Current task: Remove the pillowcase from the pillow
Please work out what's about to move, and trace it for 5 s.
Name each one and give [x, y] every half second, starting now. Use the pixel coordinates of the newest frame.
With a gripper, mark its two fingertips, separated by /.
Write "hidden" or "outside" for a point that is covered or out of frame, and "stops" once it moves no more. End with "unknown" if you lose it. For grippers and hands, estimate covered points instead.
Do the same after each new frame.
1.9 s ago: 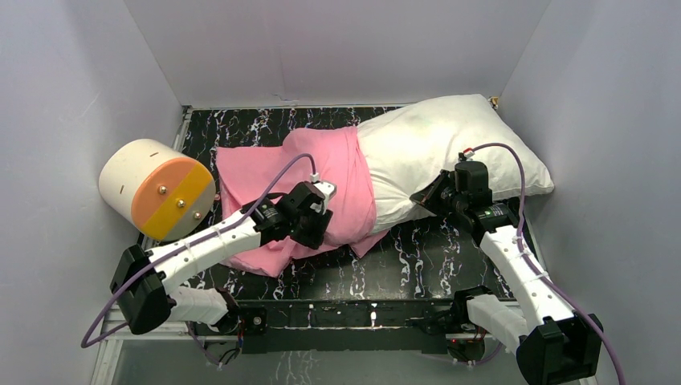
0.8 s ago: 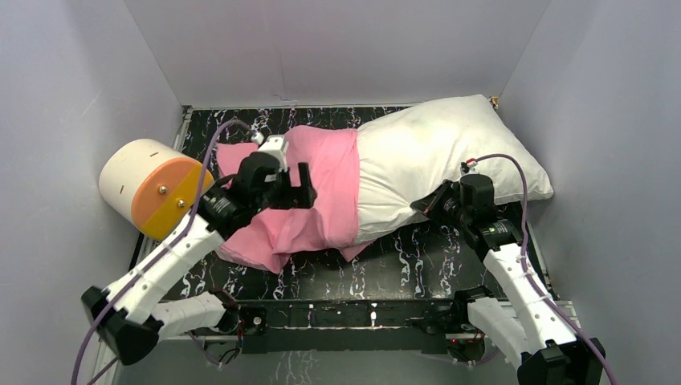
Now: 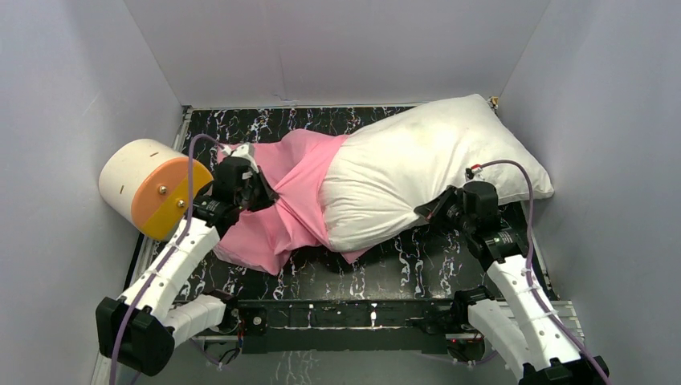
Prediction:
white pillow: [417, 172] [415, 176] [416, 177] [417, 177] [421, 179] [412, 184] [402, 188] [398, 177] [400, 163] [404, 160] [408, 160]
pink pillowcase: [279, 202] [273, 205] [271, 206] [271, 208] [271, 213] [264, 223] [257, 232] [269, 237] [280, 237] stops
robot's left gripper: [276, 195]/[277, 195] [279, 204]/[280, 204] [280, 208]/[281, 208] [275, 212]/[277, 211] [260, 210]/[283, 205] [301, 182]/[304, 182] [252, 173]/[253, 173] [255, 209]/[265, 206] [297, 212]/[319, 213] [323, 244]/[347, 250] [320, 266]/[340, 276]
robot's right gripper: [418, 209]/[418, 209] [400, 202]/[410, 205] [365, 198]/[376, 194] [325, 205]/[343, 183] [348, 213]/[348, 213] [341, 217]/[341, 217] [345, 218]/[345, 218] [345, 182]/[345, 182] [355, 152]/[355, 152] [360, 153]/[360, 153] [363, 155]/[363, 155]

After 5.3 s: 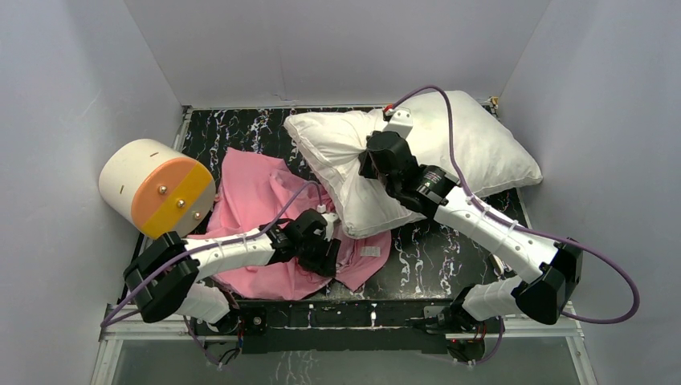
white pillow: [410, 160] [410, 160] [410, 162] [406, 169] [404, 172] [401, 176] [401, 177] [402, 176] [400, 176] [374, 179] [375, 179]
pink pillowcase: [282, 232] [252, 218] [235, 213] [240, 224] [237, 226] [233, 227] [233, 221] [233, 221] [231, 223] [228, 233] [228, 234]
robot's left gripper: [322, 269]/[335, 275] [303, 240]/[305, 240] [222, 193]/[224, 192] [220, 175]/[222, 174] [216, 199]/[249, 190] [270, 186]/[294, 180] [299, 218]/[322, 214] [282, 215]/[310, 211] [313, 220]/[332, 210] [310, 212]/[312, 211] [281, 207]/[282, 207]
robot's right gripper: [363, 154]/[363, 154] [366, 153]/[366, 153] [366, 154]/[366, 154] [352, 166]/[352, 166] [324, 169]/[344, 164] [447, 130]/[479, 137] [425, 179]/[425, 179] [405, 191]/[405, 191] [399, 189]/[414, 192] [427, 157]/[461, 164] [457, 142]/[487, 156]

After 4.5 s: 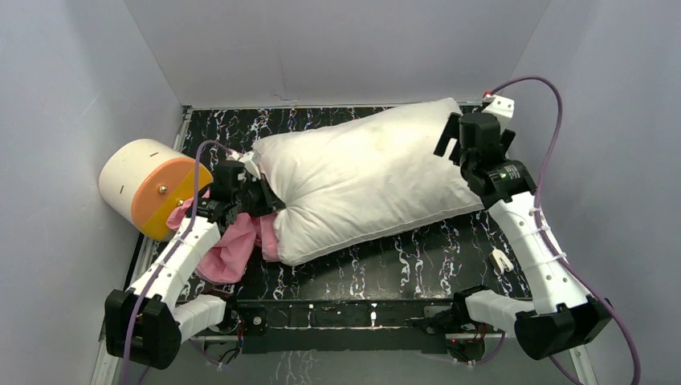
white pillow: [373, 179] [375, 179] [377, 179] [379, 180] [379, 180] [380, 178] [383, 174] [386, 185] [393, 209] stops
robot's left gripper: [284, 205]/[286, 205] [281, 206]/[283, 206] [290, 207]/[292, 207] [293, 207]/[294, 206] [291, 211]/[293, 210] [292, 201]/[293, 201] [292, 191]/[293, 191] [295, 194]/[296, 194] [295, 206]/[296, 205] [277, 186]/[302, 183] [227, 168]/[263, 160]
robot's right gripper: [446, 142]/[480, 153] [454, 159]/[477, 172] [463, 190]/[463, 190] [438, 163]/[462, 174] [435, 180]/[435, 180] [452, 192]/[452, 192] [402, 102]/[425, 106] [403, 144]/[424, 146] [407, 147]/[431, 148] [394, 162]/[419, 161] [407, 177]/[430, 174]

